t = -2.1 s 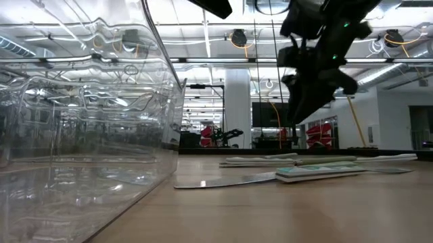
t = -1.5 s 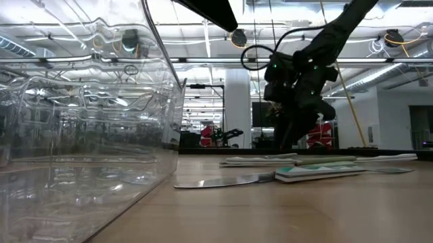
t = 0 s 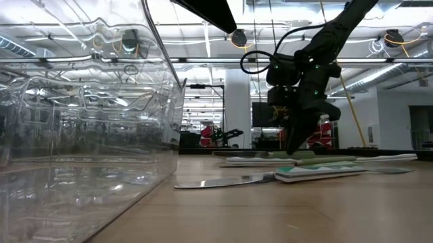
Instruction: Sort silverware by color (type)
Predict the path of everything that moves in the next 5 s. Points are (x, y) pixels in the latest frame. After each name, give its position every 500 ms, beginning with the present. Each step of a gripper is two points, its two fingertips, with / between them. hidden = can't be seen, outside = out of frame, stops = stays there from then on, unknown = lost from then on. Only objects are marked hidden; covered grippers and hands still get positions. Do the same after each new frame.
green-handled table knife: (263, 155) (263, 155) (264, 157) (266, 159) (268, 158) (271, 157) (281, 158) (283, 159) (285, 159) (287, 158) (290, 157)
robot's right gripper: (292, 152)/(292, 152) (294, 153)/(292, 153) (293, 154)/(293, 154) (292, 149)/(291, 149) (278, 163)/(272, 160) (280, 152)/(279, 152) (293, 142)/(293, 142) (303, 145)/(299, 144) (317, 158)/(307, 155) (317, 158)/(312, 157) (323, 163)/(321, 163)

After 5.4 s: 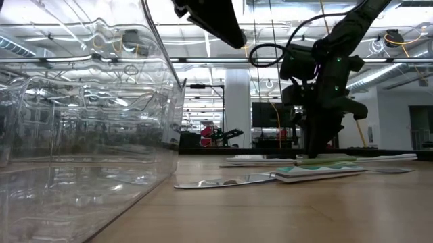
green-handled table knife: (292, 157) (293, 158) (294, 159) (295, 160) (296, 160) (297, 160) (298, 160) stops
knife with teal patterned handle: (284, 161) (284, 161) (284, 161) (284, 161) (284, 161) (284, 161) (284, 161) (284, 161) (283, 161) (282, 161) (268, 161)
white plastic utensil: (369, 159) (368, 159) (367, 159) (367, 159) (370, 159) (373, 159) (375, 159) (380, 160) (384, 160) (388, 160) (389, 160)
robot's left gripper: (241, 47)/(242, 47) (239, 66)/(241, 66) (239, 93)/(240, 93) (239, 101)/(240, 102) (245, 103)/(246, 103) (246, 103)/(247, 103) (251, 109)/(253, 109) (253, 109)/(255, 109) stops
robot's right gripper: (324, 163)/(322, 163) (325, 164)/(324, 164) (326, 164)/(325, 164) (334, 157)/(329, 155) (343, 168)/(342, 167) (334, 157)/(333, 156) (337, 155)/(336, 155) (355, 144)/(352, 143) (369, 158)/(361, 154) (372, 167)/(370, 166) (360, 164)/(359, 163)

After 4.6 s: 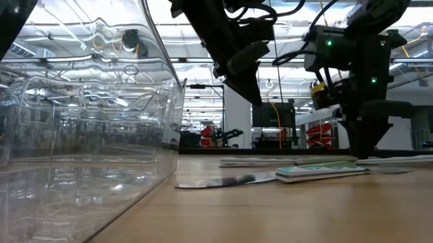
knife with teal patterned handle: (281, 161) (267, 161) (257, 161) stops
robot's left gripper: (259, 106)/(260, 106) (257, 108)/(258, 108) (258, 119)/(260, 118) (261, 134)/(266, 136) (260, 146)/(265, 149) (261, 149)/(266, 151) (261, 153)/(264, 156) (261, 154)/(264, 156) (267, 152)/(269, 154) (268, 152)/(271, 155) (267, 157)/(269, 162)
robot's right gripper: (368, 167)/(366, 165) (360, 164)/(359, 163) (360, 164)/(359, 164) (358, 164)/(357, 163) (358, 164)/(358, 164) (359, 164)/(357, 163) (359, 164)/(357, 163) (356, 164)/(351, 162) stops

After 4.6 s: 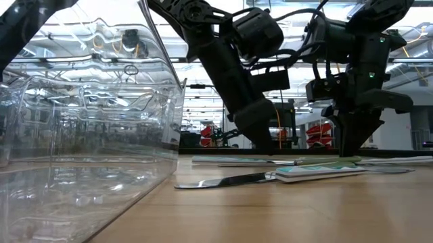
green-handled table knife: (300, 158) (300, 158) (300, 158) (299, 157) (298, 156) (298, 156) (299, 155) (307, 148) (305, 116) (279, 72) hidden
robot's left gripper: (270, 151)/(272, 155) (264, 161)/(266, 166) (264, 161)/(266, 166) (270, 151)/(273, 157) (271, 149)/(273, 154) (270, 159)/(270, 160) (271, 160)/(271, 160) (257, 140)/(259, 142) (235, 93)/(236, 96) (177, 19)/(177, 21) outside
robot's right gripper: (354, 164)/(353, 163) (353, 163)/(349, 162) (354, 163)/(346, 157) (356, 162)/(355, 162) (357, 163)/(356, 163) (349, 154)/(346, 153) (344, 160)/(339, 157) (354, 154)/(353, 153) (364, 133)/(362, 133) (318, 92)/(316, 93) (270, 14)/(269, 16)

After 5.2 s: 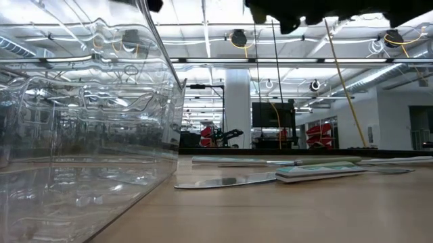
green-handled table knife: hidden hidden hidden hidden (166, 1) (156, 9) (150, 32) (138, 51) (133, 68) (130, 85) (128, 102)
robot's left gripper: (162, 9)/(163, 6) (155, 16)/(155, 13) outside outside (115, 13)/(113, 8) (114, 29)/(112, 24) (106, 42)/(104, 37) (103, 49)/(100, 44) (98, 46)/(95, 41) stops
robot's right gripper: (251, 1)/(250, 2) outside outside outside outside (166, 24)/(166, 26) (169, 59)/(169, 60) (159, 76)/(160, 77) (161, 81)/(162, 82) (157, 104)/(158, 105) (158, 106)/(159, 107)

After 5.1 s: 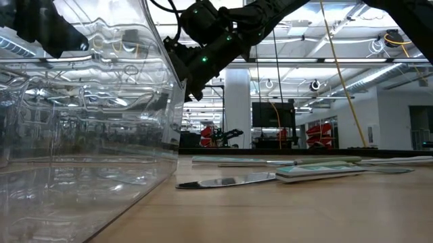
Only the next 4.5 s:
green-handled table knife: (127, 105) (114, 137) (119, 155) stops
green-handled table knife: (264, 177) (264, 177) (264, 177) (264, 177) (264, 177) (263, 176) (261, 176) (253, 166) (253, 163) (266, 163)
clear plastic bin: (85, 115) (85, 115) (85, 115) (85, 115) (85, 115) (85, 115) (85, 115) (78, 102) (76, 99) (78, 112)
robot's left gripper: (98, 48)/(94, 43) (98, 48)/(95, 43) (98, 48)/(95, 43) (98, 48)/(95, 43) (98, 48)/(95, 43) (98, 48)/(95, 43) (100, 47)/(98, 42) (116, 10)/(113, 3) (163, 4)/outside (219, 59)/(220, 57)
robot's right gripper: (157, 106)/(159, 107) (156, 105)/(157, 106) (157, 104)/(159, 105) (222, 46)/(220, 51) (318, 83)/(311, 87) (339, 143)/(326, 142) (347, 176)/(329, 170) (340, 181)/(337, 180) (356, 187)/(353, 186) (372, 191)/(368, 190)

